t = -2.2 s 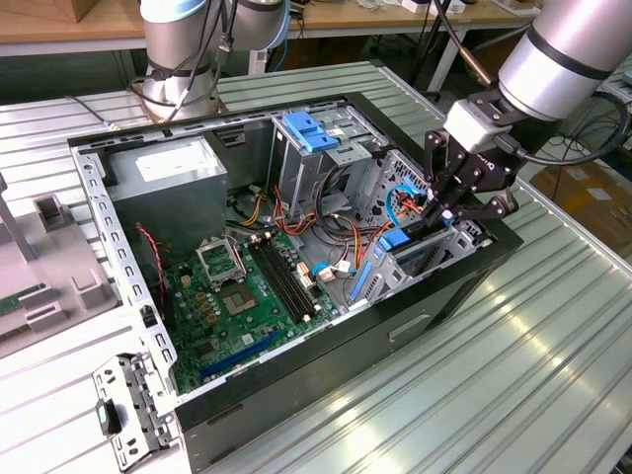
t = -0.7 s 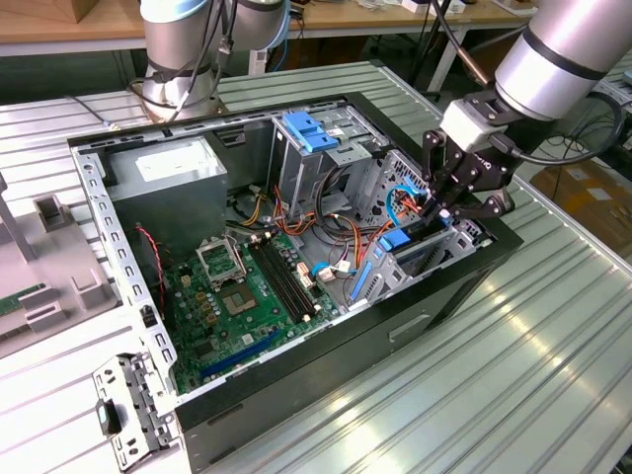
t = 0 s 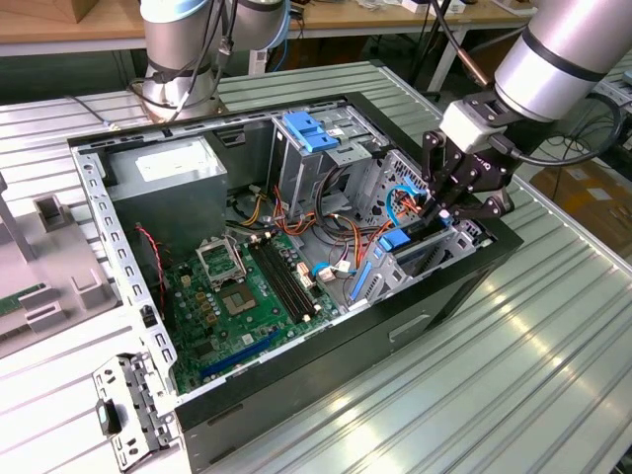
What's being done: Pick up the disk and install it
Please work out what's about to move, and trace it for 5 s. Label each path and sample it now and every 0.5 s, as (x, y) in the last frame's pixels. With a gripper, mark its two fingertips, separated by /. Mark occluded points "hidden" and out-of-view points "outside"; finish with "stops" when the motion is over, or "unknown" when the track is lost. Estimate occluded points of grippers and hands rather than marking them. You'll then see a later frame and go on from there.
gripper: (436, 214)/(439, 218) (434, 212)/(441, 220) (432, 210)/(443, 221) (434, 205)/(445, 217) (435, 203)/(444, 213) (436, 210)/(437, 210) (435, 212)/(436, 212) (438, 208)/(439, 209) (445, 203)/(445, 203) (451, 198)/(451, 199) (457, 192)/(458, 192)

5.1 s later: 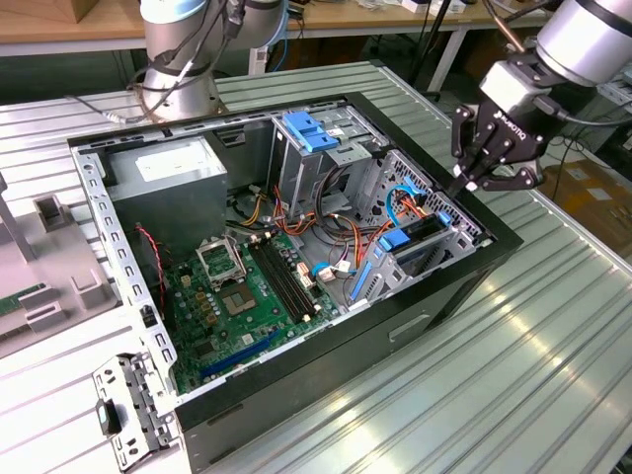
gripper: (459, 190)/(459, 191) (467, 180)/(467, 181) (468, 179)/(469, 179) (468, 179)/(469, 179) (468, 179)/(469, 179) (460, 169)/(478, 188) (460, 169)/(478, 188) (456, 171)/(473, 190) (447, 175)/(464, 194) (441, 177)/(458, 197) (437, 179)/(454, 199)

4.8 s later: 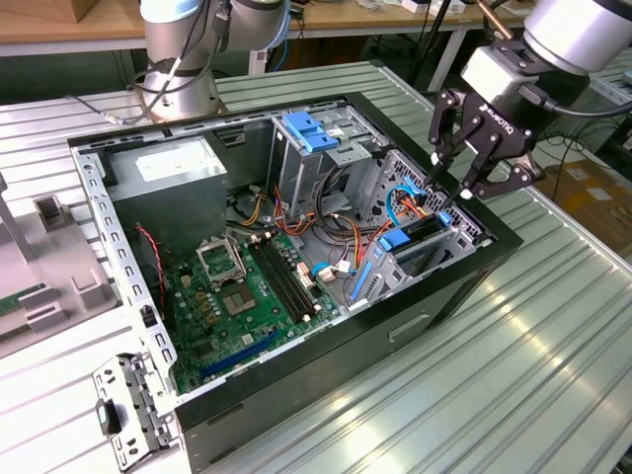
gripper: (438, 179)/(455, 199) (435, 180)/(452, 200) (431, 182)/(448, 202) (428, 183)/(445, 204) (427, 183)/(445, 204) (427, 183)/(444, 204) (425, 181)/(442, 201) (424, 183)/(441, 202) (421, 191)/(438, 210) (427, 199)/(431, 203) (427, 199)/(431, 203)

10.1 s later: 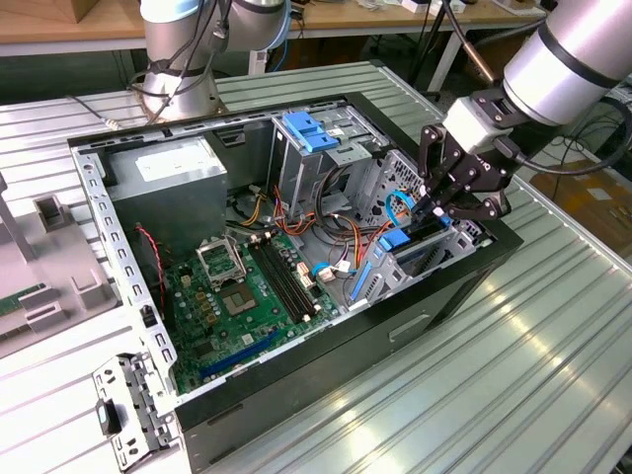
gripper: (427, 208)/(430, 212) (426, 210)/(429, 214) (428, 212)/(431, 216) (429, 213)/(432, 217) (429, 214)/(432, 218) (429, 215)/(432, 219) (426, 211)/(435, 223) (425, 209)/(437, 225) (427, 203)/(439, 220) (430, 197)/(442, 214) (430, 196)/(441, 211)

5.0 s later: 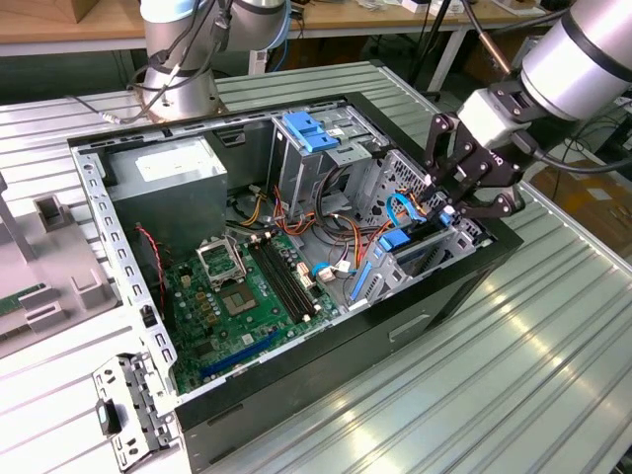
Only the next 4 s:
gripper: (430, 196)/(441, 211) (433, 205)/(433, 205) (431, 209)/(431, 209) (428, 212)/(429, 213) (429, 211)/(429, 212) (439, 203)/(439, 204) (448, 197)/(448, 197) (456, 190)/(457, 190) (459, 186)/(459, 186)

